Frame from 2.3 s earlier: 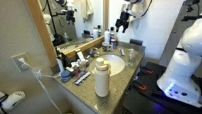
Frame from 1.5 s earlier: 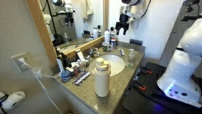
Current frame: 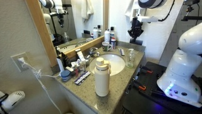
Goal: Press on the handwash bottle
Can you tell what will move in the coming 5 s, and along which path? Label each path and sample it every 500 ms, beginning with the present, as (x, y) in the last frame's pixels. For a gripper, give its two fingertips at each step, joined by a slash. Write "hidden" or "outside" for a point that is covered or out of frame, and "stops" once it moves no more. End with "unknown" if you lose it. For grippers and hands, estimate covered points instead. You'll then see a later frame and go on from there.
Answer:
gripper: (134, 42)/(133, 42) (135, 44)/(135, 44) (133, 46)/(133, 46) (132, 48)/(132, 48) stops

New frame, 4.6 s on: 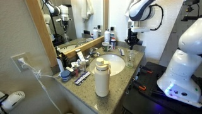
gripper: (131, 50)/(131, 50) (131, 50)/(131, 50) (131, 50)/(131, 50) (131, 50)/(131, 50) (131, 50)/(131, 50) (131, 50)/(131, 50) (131, 50)/(131, 50) (132, 49)/(131, 49) (132, 49)/(132, 49) (132, 45)/(132, 45) (131, 37)/(131, 37)

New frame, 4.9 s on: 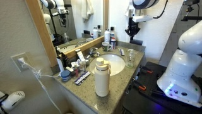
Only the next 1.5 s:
gripper: (131, 40)/(131, 40) (130, 31)/(130, 31) (131, 28)/(129, 28) unknown

